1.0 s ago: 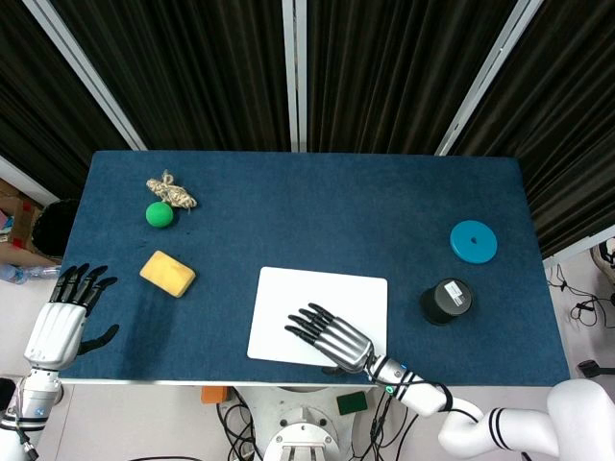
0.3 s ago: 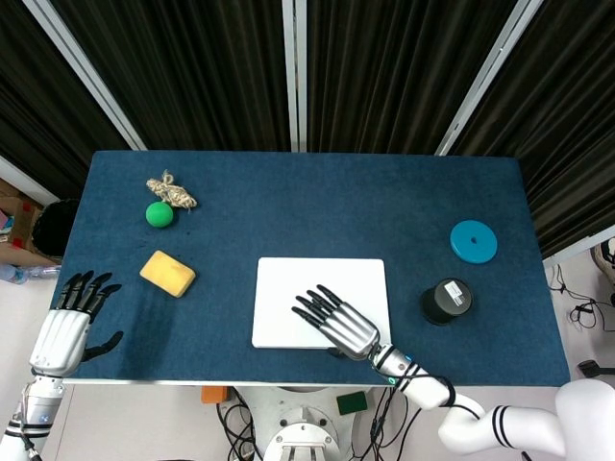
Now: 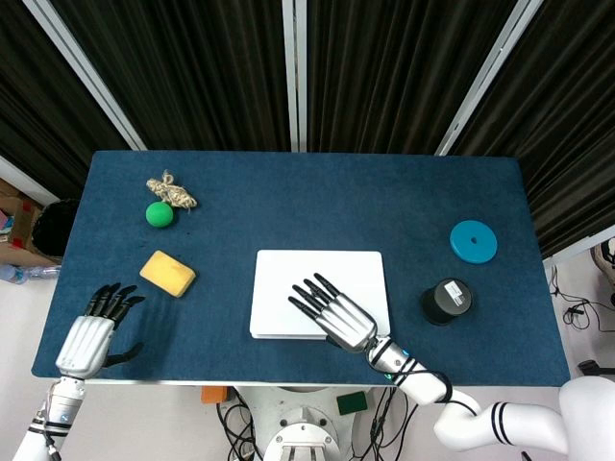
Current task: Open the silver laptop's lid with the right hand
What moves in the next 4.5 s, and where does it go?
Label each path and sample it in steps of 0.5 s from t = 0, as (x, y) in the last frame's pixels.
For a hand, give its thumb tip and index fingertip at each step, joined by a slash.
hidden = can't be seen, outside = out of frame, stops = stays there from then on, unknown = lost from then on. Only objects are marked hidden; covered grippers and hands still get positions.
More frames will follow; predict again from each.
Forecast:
silver laptop: (320, 295) (319, 286) (317, 283) (316, 281) (316, 279) (316, 276) (315, 272) (313, 265) (309, 244) (309, 248)
left robot hand: (142, 345)/(144, 299) (200, 370)/(217, 325) (231, 373)/(249, 329) (240, 368)/(261, 326) (245, 365)/(266, 325) (245, 361)/(268, 326) (245, 361)/(267, 326) (244, 361)/(266, 327) (245, 361)/(267, 327) (222, 344)/(245, 303)
right robot hand: (322, 336)/(288, 298) (317, 324)/(286, 286) (315, 320)/(284, 281) (313, 319)/(283, 282) (313, 318)/(283, 282) (318, 306)/(289, 269) (325, 273)/(300, 229) (332, 217)/(313, 169) (348, 187)/(341, 134) (352, 197)/(336, 154)

